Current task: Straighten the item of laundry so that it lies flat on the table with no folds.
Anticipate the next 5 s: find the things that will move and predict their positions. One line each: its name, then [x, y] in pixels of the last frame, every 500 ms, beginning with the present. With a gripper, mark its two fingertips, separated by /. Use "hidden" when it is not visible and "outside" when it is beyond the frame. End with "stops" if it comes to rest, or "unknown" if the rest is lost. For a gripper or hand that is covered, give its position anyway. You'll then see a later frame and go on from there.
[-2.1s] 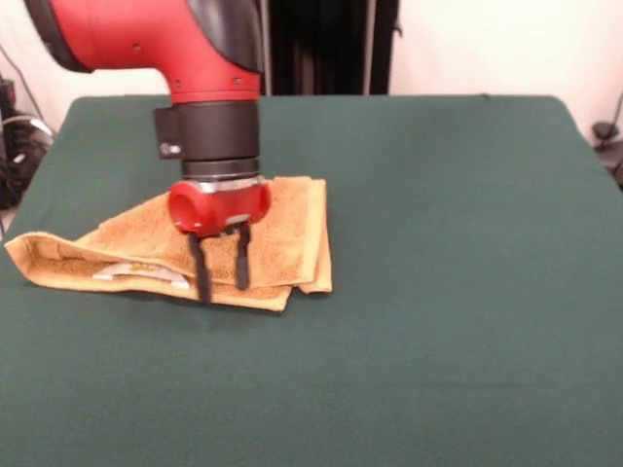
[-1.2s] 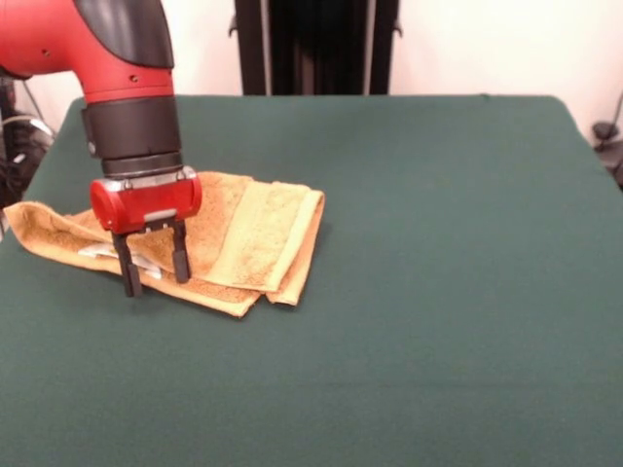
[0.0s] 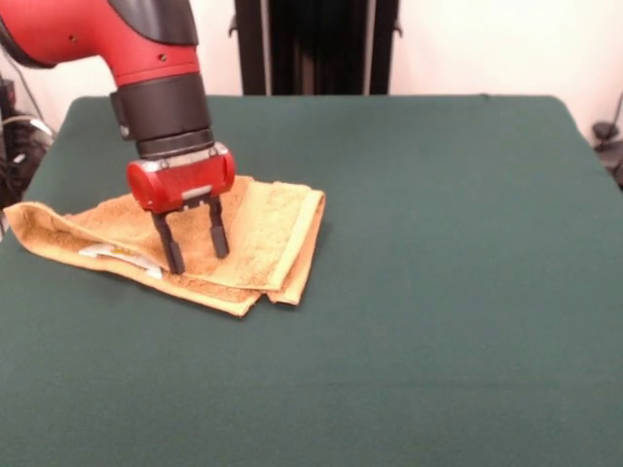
orange towel: [185, 239] [186, 239] [187, 240] [190, 241] [193, 242] [189, 240] [184, 235] [174, 215] [172, 202] [172, 194] [164, 177]
gripper: [223, 256]/[190, 269] [229, 260]/[196, 274] [236, 261]/[202, 276] [230, 269]/[230, 269] [240, 266]/[240, 266] [232, 247]/[232, 247] [216, 222]/[216, 222] [193, 186]/[193, 186] [167, 147]/[167, 147] [148, 120]/[148, 120] [137, 114]/[137, 114]

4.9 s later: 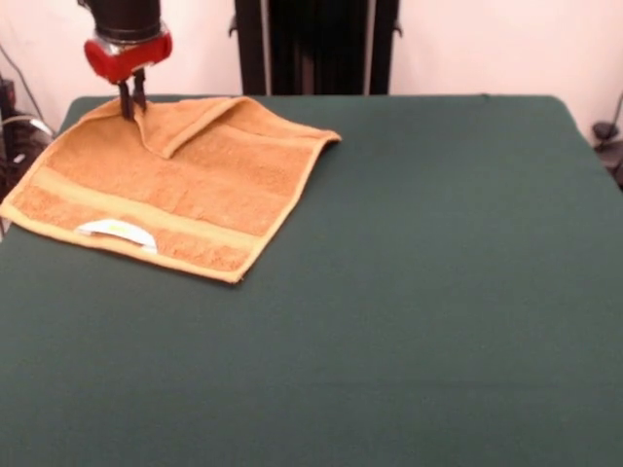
orange towel: [165, 179] [158, 167] [160, 166] [176, 170] [180, 159] [181, 155] [181, 153] [183, 154] [186, 155] stops
gripper: [140, 114]/[140, 114] [137, 115]/[137, 115] [141, 114]/[141, 114] [174, 108]/[174, 108] [192, 74]/[192, 74] [178, 64]/[178, 64] [178, 62]/[178, 62] [180, 71]/[180, 71] [188, 74]/[178, 77] [194, 74]/[173, 82] [185, 66]/[165, 73]

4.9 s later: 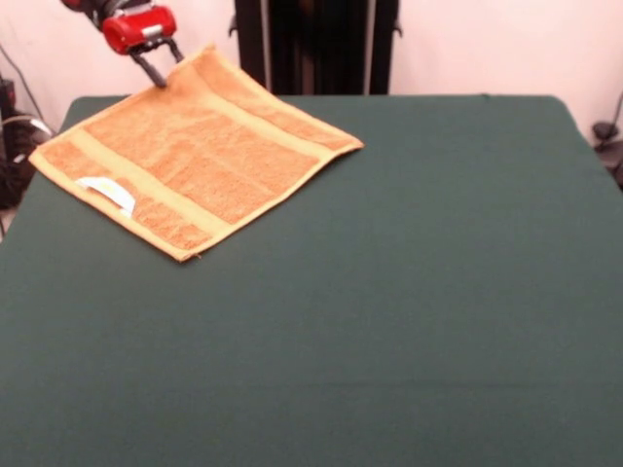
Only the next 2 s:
gripper: [191, 74]/[170, 81] [162, 36]/[143, 41] [124, 12]/[104, 16] [176, 62]/[152, 66] [252, 92]/[228, 100]

